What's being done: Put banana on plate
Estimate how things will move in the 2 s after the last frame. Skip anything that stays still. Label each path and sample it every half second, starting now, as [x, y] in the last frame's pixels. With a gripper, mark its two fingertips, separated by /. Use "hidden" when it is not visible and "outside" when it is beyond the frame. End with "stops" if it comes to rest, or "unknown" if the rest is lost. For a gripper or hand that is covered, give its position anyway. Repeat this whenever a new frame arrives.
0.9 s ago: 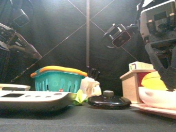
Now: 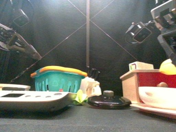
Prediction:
left gripper: [42, 58]/[40, 59] [42, 58]/[40, 59] [39, 41]/[43, 50] [34, 41]/[40, 50] [32, 41]/[39, 51]

